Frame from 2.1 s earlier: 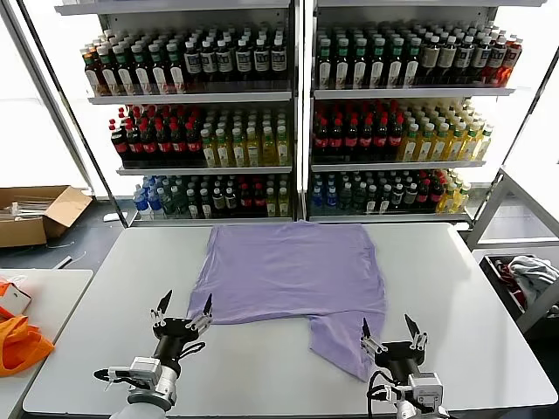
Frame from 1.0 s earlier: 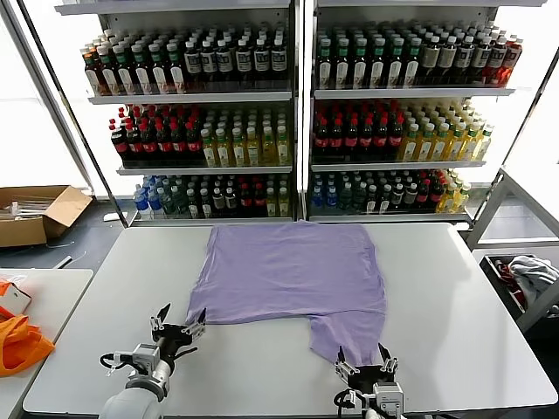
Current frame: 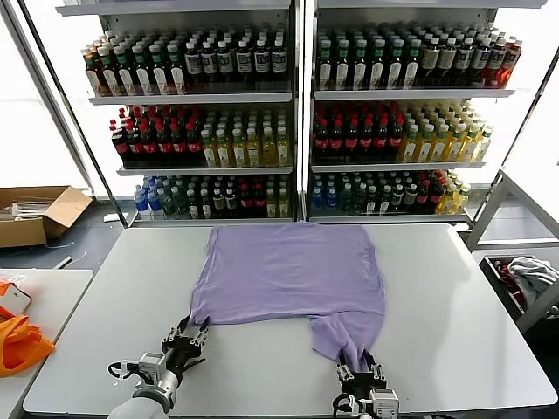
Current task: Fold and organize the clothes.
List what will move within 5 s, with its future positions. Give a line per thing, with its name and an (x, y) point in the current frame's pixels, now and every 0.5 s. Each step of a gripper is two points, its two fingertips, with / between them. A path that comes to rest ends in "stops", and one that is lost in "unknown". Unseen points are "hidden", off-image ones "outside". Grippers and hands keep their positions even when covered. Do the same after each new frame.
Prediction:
purple T-shirt: (296, 278) (297, 278) (295, 272) (294, 266) (293, 261) (293, 256) stops
robot's left gripper: (194, 316)/(210, 318) (206, 318)/(208, 318) (206, 298)/(208, 298) (209, 274)/(211, 275) (215, 255)/(216, 255) (212, 251)/(223, 253) (196, 260)/(225, 264) (194, 268)/(225, 271) (192, 272)/(224, 276) (197, 278)/(229, 282) (188, 267)/(219, 268)
robot's right gripper: (362, 365)/(345, 366) (359, 353)/(356, 353) (375, 311)/(372, 311) (375, 272)/(372, 273) (364, 250)/(362, 251) (366, 250)/(351, 251) (385, 258)/(353, 254) (394, 268)/(360, 263) (405, 276)/(370, 272) (412, 287)/(377, 283) (401, 287)/(368, 284)

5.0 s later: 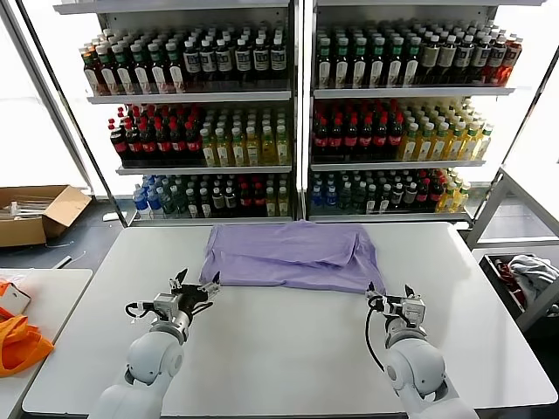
purple T-shirt: (293, 256) (293, 256) (294, 257) (294, 259) (296, 266) (307, 284) (316, 304) (317, 313) stops
robot's left gripper: (188, 267)/(219, 268) (187, 268)/(217, 270) (200, 277)/(214, 278) (211, 285)/(212, 285) (209, 281)/(211, 281) (214, 306)/(216, 306) (215, 345)/(217, 345) (201, 338)/(222, 343) (191, 285)/(226, 294) (206, 255)/(236, 264) (208, 254)/(236, 261)
robot's right gripper: (401, 287)/(368, 284) (394, 287)/(363, 285) (384, 293)/(371, 293) (375, 297)/(372, 297) (380, 293)/(377, 293) (405, 321)/(402, 321) (427, 353)/(412, 353) (449, 333)/(408, 331) (438, 267)/(400, 266) (382, 234)/(352, 240) (372, 233)/(344, 238)

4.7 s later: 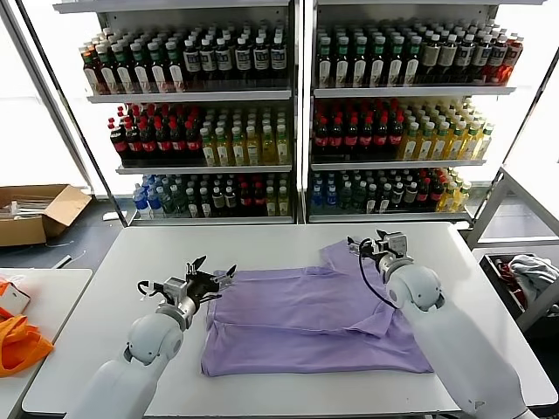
purple T-shirt: (318, 317) (318, 317) (318, 317) (316, 317) (312, 317) (311, 318) (311, 322) (310, 327) (311, 332) (313, 335) (314, 336)
robot's left gripper: (208, 255)/(237, 262) (207, 257)/(235, 263) (209, 265)/(237, 272) (218, 273)/(234, 276) (227, 278)/(229, 278) (232, 271)/(233, 271) (227, 267)/(228, 268) (225, 276)/(227, 276) (225, 300)/(227, 301) (224, 311)/(229, 313) (208, 308)/(232, 316)
robot's right gripper: (375, 235)/(346, 240) (371, 234)/(343, 238) (371, 241)/(344, 243) (369, 250)/(348, 251) (361, 257)/(356, 257) (356, 251)/(355, 251) (370, 238)/(368, 238) (394, 262)/(391, 262) (405, 299)/(403, 299) (403, 314)/(400, 314) (429, 310)/(404, 308)

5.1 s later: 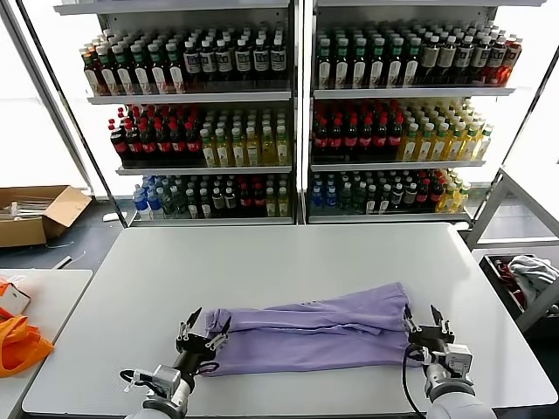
purple T-shirt: (314, 336) (314, 336) (314, 336) (316, 336) (318, 335) (278, 330) (176, 320) (150, 318) (168, 321) (183, 322) (190, 321)
robot's left gripper: (202, 308)/(231, 316) (194, 316)/(229, 317) (203, 328)/(236, 325) (212, 332)/(237, 329) (220, 335)/(226, 335) (188, 319)/(190, 319) (62, 275)/(65, 275) (95, 286)/(98, 287) (170, 297)/(173, 297) (213, 299)/(215, 299) (228, 304)/(244, 305)
robot's right gripper: (436, 306)/(406, 304) (448, 295)/(408, 291) (447, 294)/(407, 290) (447, 295)/(407, 291) (447, 295)/(407, 291) (446, 288)/(406, 285) (439, 286)/(399, 282) (441, 290)/(401, 285) (446, 300)/(405, 294) (446, 308)/(405, 301) (443, 312)/(402, 305)

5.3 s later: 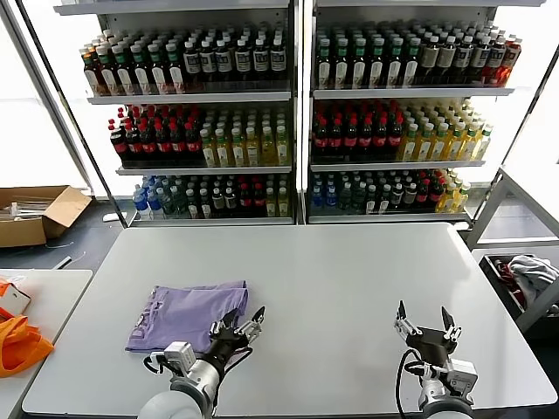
purple T-shirt: (190, 321) (190, 321) (190, 321) (190, 321) (190, 321) (190, 320) (148, 308) (129, 293) (201, 297) (256, 309) (281, 315)
robot's left gripper: (239, 308)/(265, 307) (180, 289)/(214, 287) (139, 292)/(175, 292) (139, 305)/(173, 303) (152, 312)/(177, 310) (158, 311)/(164, 311) (107, 287)/(110, 286) (95, 268)/(99, 269) (225, 282)/(228, 282) (304, 298)/(319, 300) (274, 282)/(306, 285)
robot's right gripper: (440, 310)/(399, 304) (430, 302)/(391, 298) (426, 298)/(387, 294) (424, 299)/(385, 296) (420, 301)/(382, 298) (418, 301)/(380, 298) (415, 298)/(377, 295) (419, 303)/(380, 300) (432, 316)/(393, 311) (431, 321)/(392, 316) (394, 322)/(360, 316)

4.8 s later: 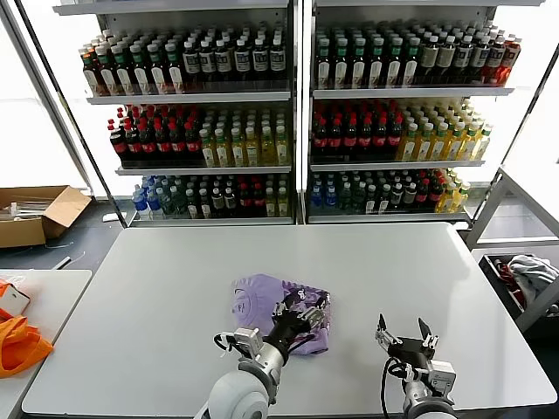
purple T-shirt: (281, 315) (281, 315) (281, 315) (308, 316) (335, 316) (351, 314) stops
robot's left gripper: (300, 291)/(326, 293) (240, 276)/(273, 281) (213, 275)/(248, 279) (206, 275)/(241, 279) (206, 279)/(242, 282) (208, 281)/(244, 284) (223, 289)/(258, 293) (225, 301)/(261, 304) (227, 306)/(262, 310) (228, 312)/(263, 315) (226, 313)/(261, 317)
robot's right gripper: (416, 322)/(378, 317) (356, 327)/(324, 320) (324, 337)/(305, 333) (327, 335)/(324, 334) (379, 322)/(376, 321) (413, 316)/(395, 314) (417, 299)/(381, 299) (391, 323)/(359, 318) (395, 332)/(363, 324) (403, 317)/(370, 310) (399, 323)/(367, 316)

